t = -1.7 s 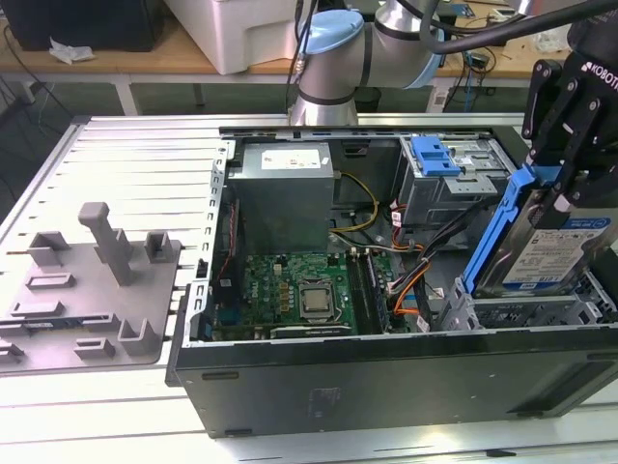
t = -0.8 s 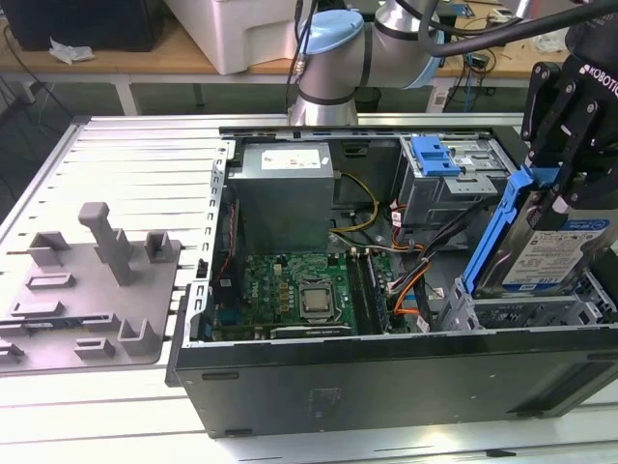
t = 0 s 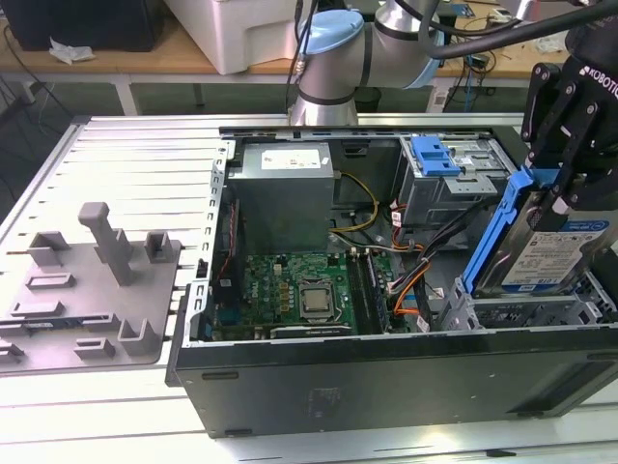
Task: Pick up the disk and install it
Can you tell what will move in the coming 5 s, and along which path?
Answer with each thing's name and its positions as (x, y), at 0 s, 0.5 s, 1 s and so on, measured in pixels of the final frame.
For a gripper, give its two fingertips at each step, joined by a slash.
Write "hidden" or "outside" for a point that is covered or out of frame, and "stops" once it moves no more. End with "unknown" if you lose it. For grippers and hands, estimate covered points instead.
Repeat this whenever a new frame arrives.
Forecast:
hard disk in blue caddy: (544, 238) (543, 239) (542, 240) (540, 243) (538, 245) (536, 247) (533, 251) (531, 255) (528, 258) (526, 261) (515, 280)
gripper: (529, 202)/(543, 225) (528, 203)/(543, 225) (527, 205)/(541, 228) (525, 208)/(539, 230) (523, 210)/(537, 233) (521, 214)/(534, 236) (517, 221)/(529, 243) (514, 225)/(526, 248) (511, 230)/(523, 252) (508, 234)/(520, 256) (508, 234)/(520, 256)

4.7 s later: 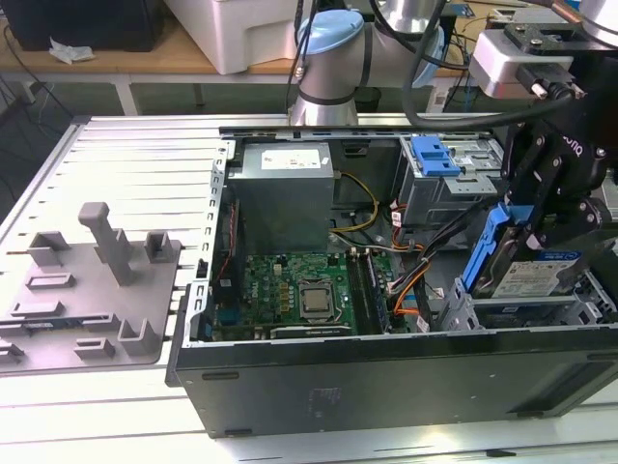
hard disk in blue caddy: (525, 262) (508, 292) (497, 310) stops
gripper: (508, 234)/(520, 256) (508, 233)/(520, 257) (507, 230)/(522, 259) (507, 230)/(522, 259) (507, 230)/(522, 259) (507, 230)/(522, 259) (507, 230)/(522, 259) (504, 225)/(519, 253) (498, 215)/(512, 239) (502, 218)/(518, 240) (502, 216)/(520, 237)

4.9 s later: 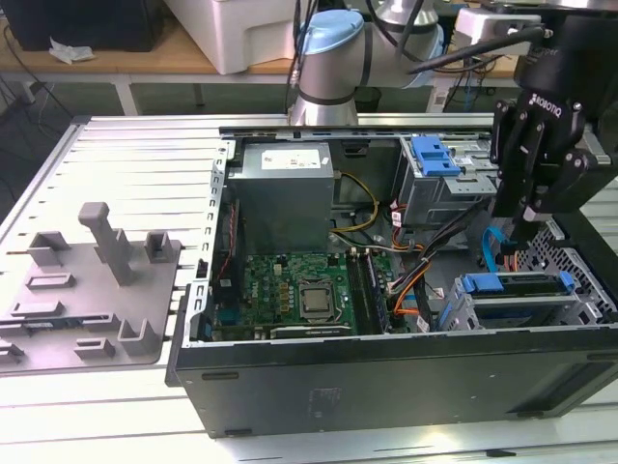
gripper: (503, 216)/(519, 238) (502, 213)/(520, 232) (505, 212)/(521, 230) (507, 212)/(522, 231) (508, 211)/(523, 228) (513, 210)/(527, 226) (519, 209)/(534, 225) (520, 209)/(533, 224) (518, 205)/(532, 218) (513, 198)/(526, 208) (513, 193)/(526, 200)

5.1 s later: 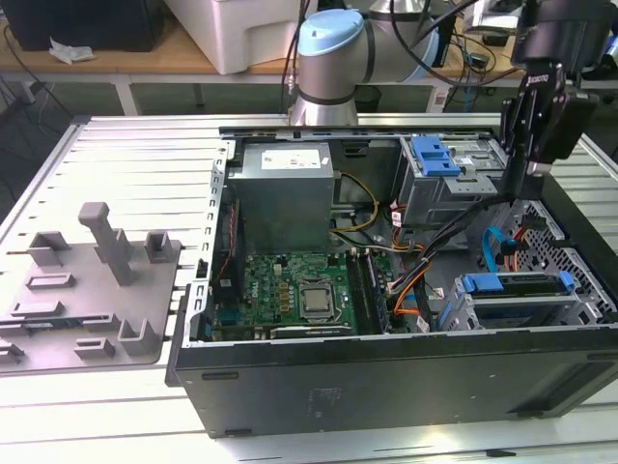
gripper: (513, 192)/(527, 198) (518, 189)/(533, 194) (522, 195)/(538, 201) (532, 199)/(548, 205) (529, 200)/(545, 204) (529, 200)/(545, 203) (527, 202)/(543, 206) (527, 204)/(543, 207) (527, 207)/(543, 210) stops

